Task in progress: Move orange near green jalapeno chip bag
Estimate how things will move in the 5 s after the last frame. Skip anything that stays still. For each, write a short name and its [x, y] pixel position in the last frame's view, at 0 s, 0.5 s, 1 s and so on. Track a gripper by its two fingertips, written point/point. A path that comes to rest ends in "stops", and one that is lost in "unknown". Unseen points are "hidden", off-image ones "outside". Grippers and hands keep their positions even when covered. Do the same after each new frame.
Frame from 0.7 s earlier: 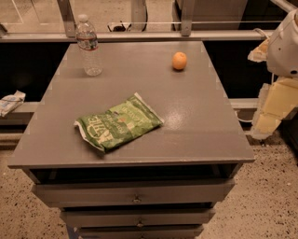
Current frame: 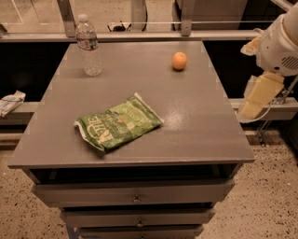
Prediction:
orange: [179, 61] [179, 61] [179, 61] [179, 61] [179, 61] [179, 61] [179, 61] [178, 61] [182, 72] [185, 88] [180, 98]
robot gripper: [243, 118]/[242, 50] [220, 98]/[230, 44] [203, 85]/[218, 42] [188, 76]/[206, 43] [173, 66]/[195, 44] [170, 69]/[192, 47] [171, 67]/[184, 52] [173, 64]/[177, 54] [177, 76]/[180, 65] [180, 92]/[183, 81] [177, 103]/[178, 89]

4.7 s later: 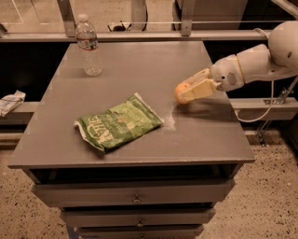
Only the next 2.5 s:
orange: [184, 93] [179, 100] [173, 107] [171, 112] stops
robot gripper: [180, 97]/[182, 85] [175, 105]/[176, 91] [170, 114]/[171, 97] [172, 123]/[169, 99] [191, 119]/[186, 84] [205, 110]/[201, 72]

